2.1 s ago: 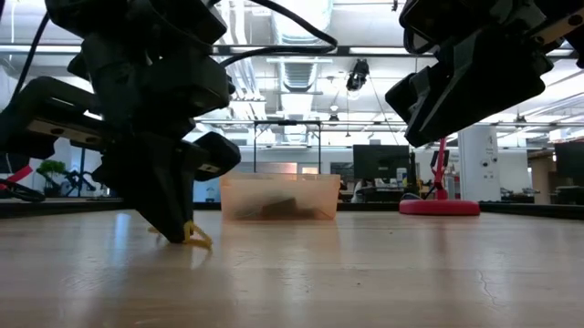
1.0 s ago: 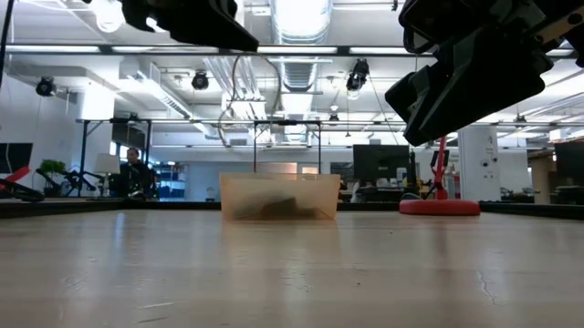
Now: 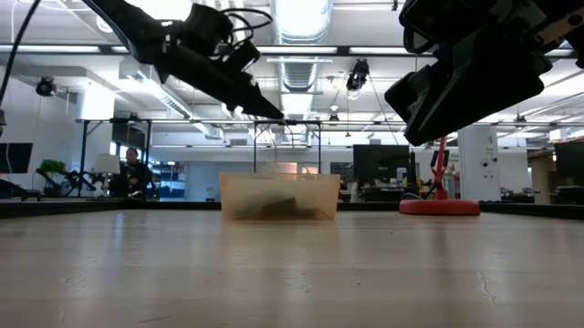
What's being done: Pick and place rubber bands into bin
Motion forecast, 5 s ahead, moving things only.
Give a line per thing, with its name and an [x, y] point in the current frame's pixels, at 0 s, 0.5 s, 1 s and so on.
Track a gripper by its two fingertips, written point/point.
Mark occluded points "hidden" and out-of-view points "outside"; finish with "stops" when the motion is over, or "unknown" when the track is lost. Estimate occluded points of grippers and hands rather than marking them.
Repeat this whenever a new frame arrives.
yellow rubber band: [279, 146] [287, 144] [296, 202] [300, 208] stops
robot's left gripper: [280, 115]/[280, 115] [285, 110]/[285, 110] [281, 112]/[283, 113] [290, 78]/[294, 72] [255, 64]/[253, 59] [218, 57]/[214, 52] [200, 65]/[194, 60] [192, 65]/[186, 59] [179, 67]/[172, 63] [177, 66]/[170, 60] [158, 56]/[147, 51]
robot's right gripper: [420, 140]/[409, 144] [418, 139]/[408, 142] [416, 133]/[403, 136] outside/[353, 4] outside [442, 21]/[438, 25] [458, 48]/[453, 51] [468, 54]/[463, 57] [468, 76]/[463, 78] [474, 74]/[468, 76] [475, 77]/[469, 80]

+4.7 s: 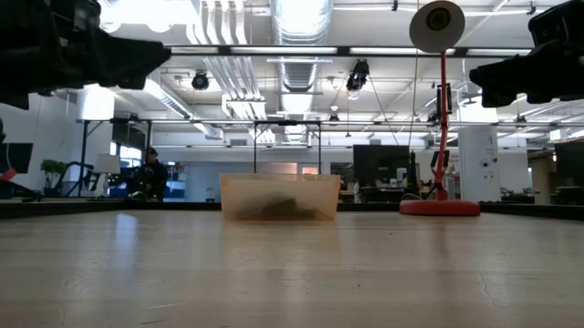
robot's left gripper: [173, 57]/[166, 53] [144, 53]/[132, 47] [147, 72]/[135, 68] [145, 95]/[132, 93] stops

